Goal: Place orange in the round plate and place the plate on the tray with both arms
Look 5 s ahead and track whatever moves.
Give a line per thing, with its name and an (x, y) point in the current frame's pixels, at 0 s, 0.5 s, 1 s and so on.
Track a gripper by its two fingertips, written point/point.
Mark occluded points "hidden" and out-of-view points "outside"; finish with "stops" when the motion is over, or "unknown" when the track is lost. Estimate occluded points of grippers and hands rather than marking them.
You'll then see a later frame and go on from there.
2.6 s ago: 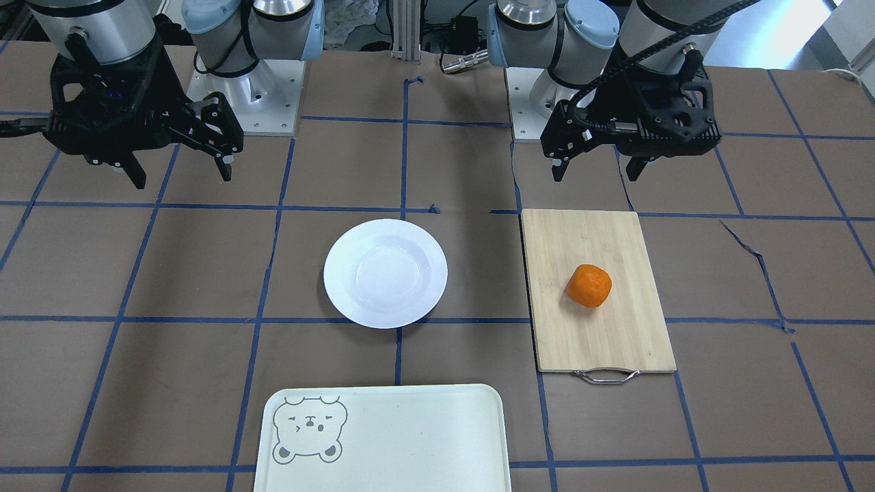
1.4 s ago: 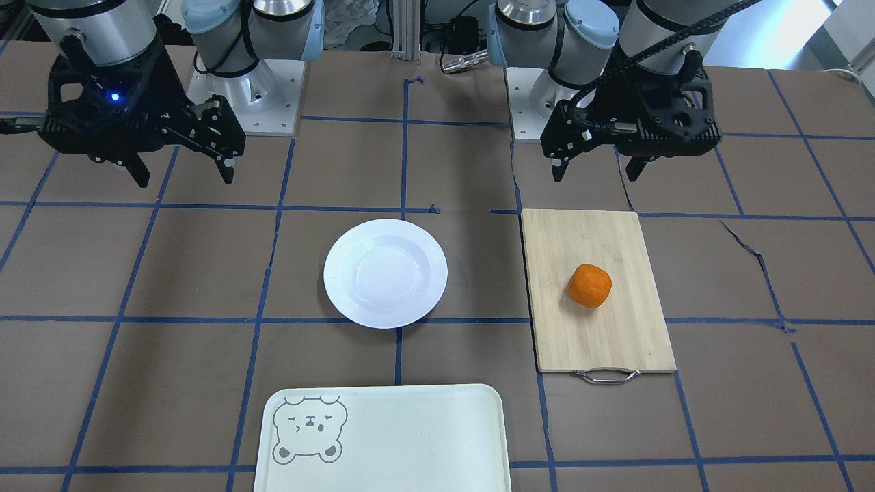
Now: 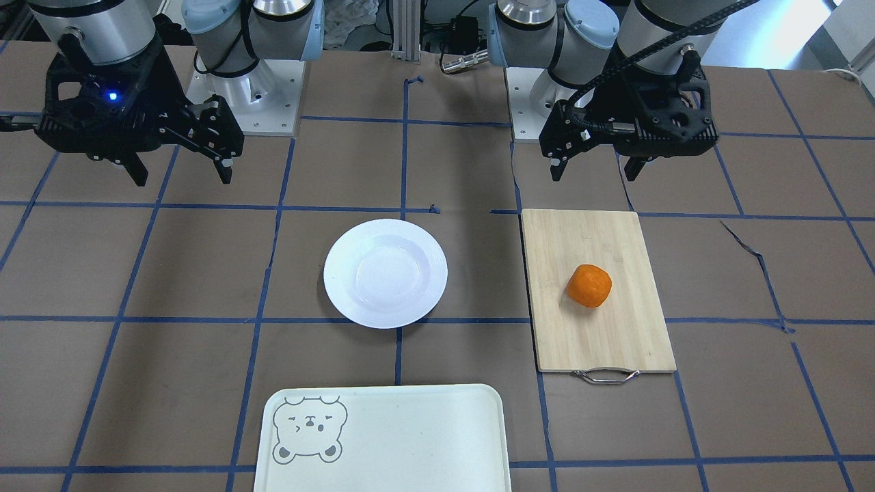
orange: (589, 286) (589, 286) (589, 286) (589, 286) (589, 286) (589, 286) (589, 286) (537, 275) (485, 265) hidden (391, 267)
robot's left gripper: (626, 174)/(558, 176) (624, 177)/(557, 179) (621, 196)/(559, 199) (634, 227)/(579, 228) (635, 262)/(585, 245) (619, 299)/(575, 276) (603, 303)/(569, 283) (583, 297)/(548, 283) (510, 280)/(472, 273) (432, 267)/(395, 268) (410, 267)/(370, 270)

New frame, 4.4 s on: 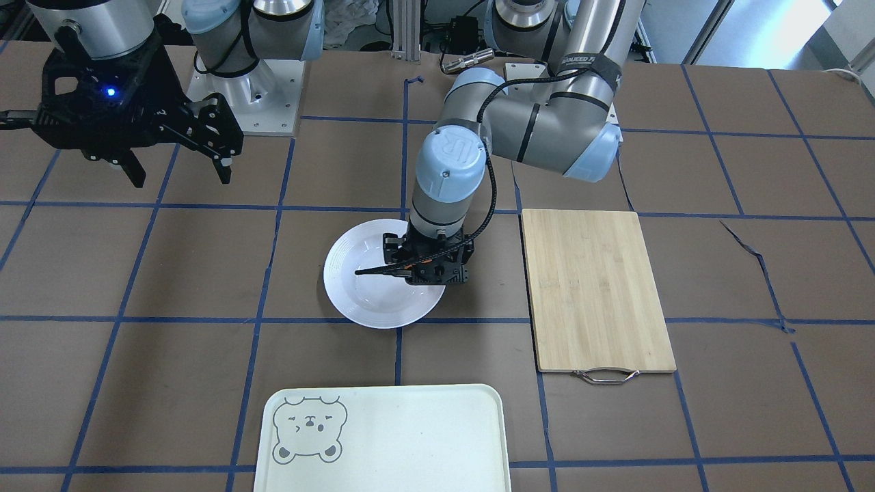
orange: hidden (391, 267) (391, 267) (391, 267) (391, 267) (391, 267) (391, 267) (391, 267) (391, 267) (404, 294) (402, 329)
white round plate: (386, 273) (386, 273) (386, 273) (386, 273) (386, 273) (386, 273) (386, 273) (386, 273) (386, 273) (392, 285) (391, 312)
robot's left gripper: (442, 267)/(405, 268) (409, 267)/(372, 270) (416, 267)/(366, 270) (476, 241)/(416, 242) (526, 186)/(462, 188) (579, 173)/(512, 178) (618, 177)/(550, 184) stops
robot's right gripper: (224, 179)/(145, 182) (225, 190)/(144, 193) (232, 211)/(156, 214) (286, 241)/(225, 249) (346, 256)/(300, 267) (362, 271)/(322, 285) (364, 271)/(325, 282) (366, 268)/(332, 275) (357, 271)/(349, 272) (361, 276)/(357, 276) (358, 300)/(355, 300)

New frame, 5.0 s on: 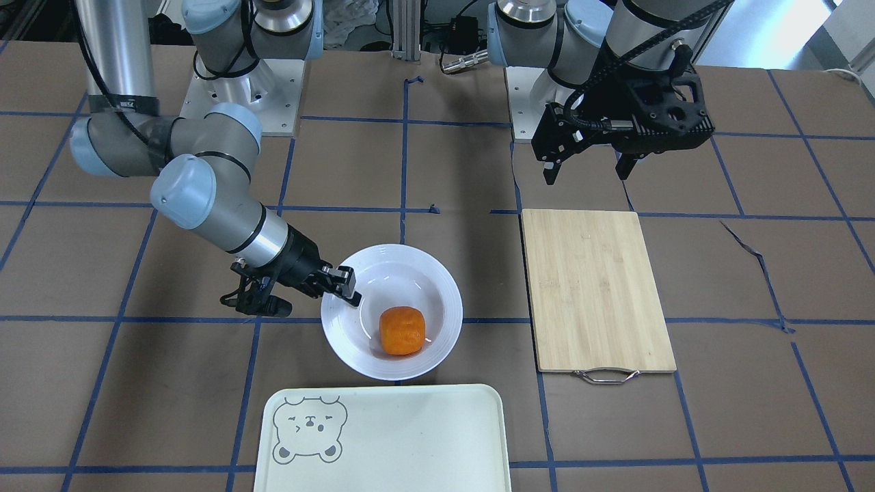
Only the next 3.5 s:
orange: (402, 329) (391, 401) (380, 473) (383, 465) (386, 457) (390, 450) (394, 446) (396, 443)
white round plate: (391, 312) (381, 375) (370, 439) stops
robot's right gripper: (358, 300)/(355, 300) (336, 390)/(333, 390) (334, 436)/(330, 435) (329, 445)/(313, 440) (257, 460)/(205, 452) (194, 391)/(121, 385) (241, 259)/(162, 263) (238, 232)/(163, 237)

